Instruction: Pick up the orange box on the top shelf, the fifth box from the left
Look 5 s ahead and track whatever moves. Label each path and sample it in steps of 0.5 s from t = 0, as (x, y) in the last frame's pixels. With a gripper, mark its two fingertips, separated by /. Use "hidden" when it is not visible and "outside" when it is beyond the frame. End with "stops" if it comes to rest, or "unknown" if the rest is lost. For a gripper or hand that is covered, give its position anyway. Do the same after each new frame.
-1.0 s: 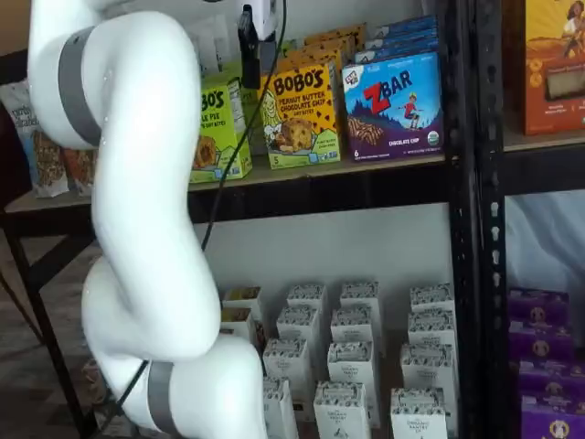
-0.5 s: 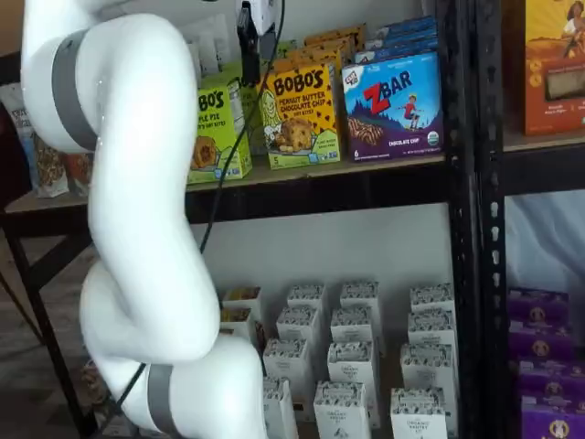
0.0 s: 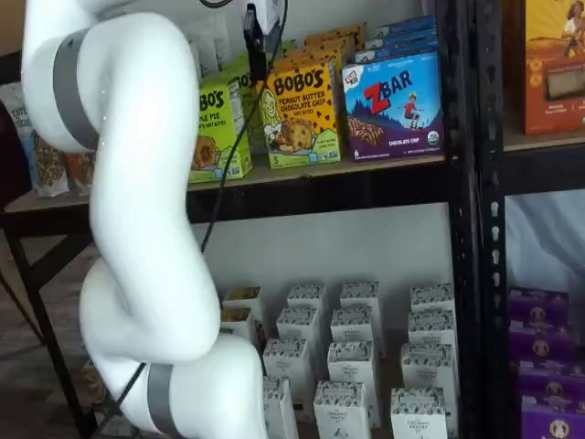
gripper: (261, 76)/(275, 51) (269, 81)/(281, 55) (275, 91)/(286, 65) (275, 102)/(286, 76) (278, 108)/(288, 82) (281, 110)/(291, 85) (281, 108)/(289, 89) (281, 107)/(288, 91) (281, 106)/(288, 89) (282, 104)/(287, 93) (281, 102)/(285, 94)

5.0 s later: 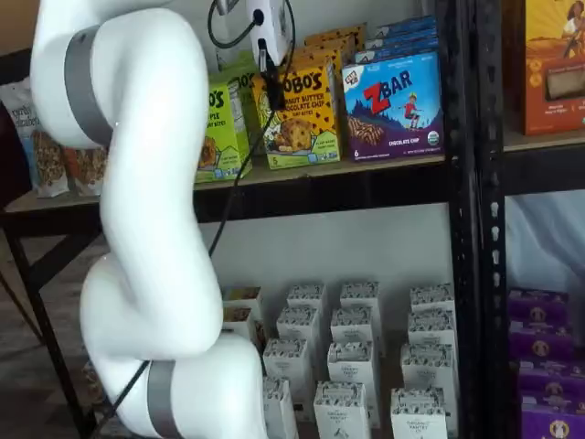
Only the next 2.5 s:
orange Bobo's peanut butter chocolate chip box: (297, 115) (294, 110) (277, 104) (264, 102) (256, 112) (250, 125)
gripper: (281, 102)/(285, 94) (278, 97)/(281, 90) (262, 90)/(266, 83) (245, 84)/(249, 76) (233, 97)/(239, 89) (228, 113)/(234, 105)

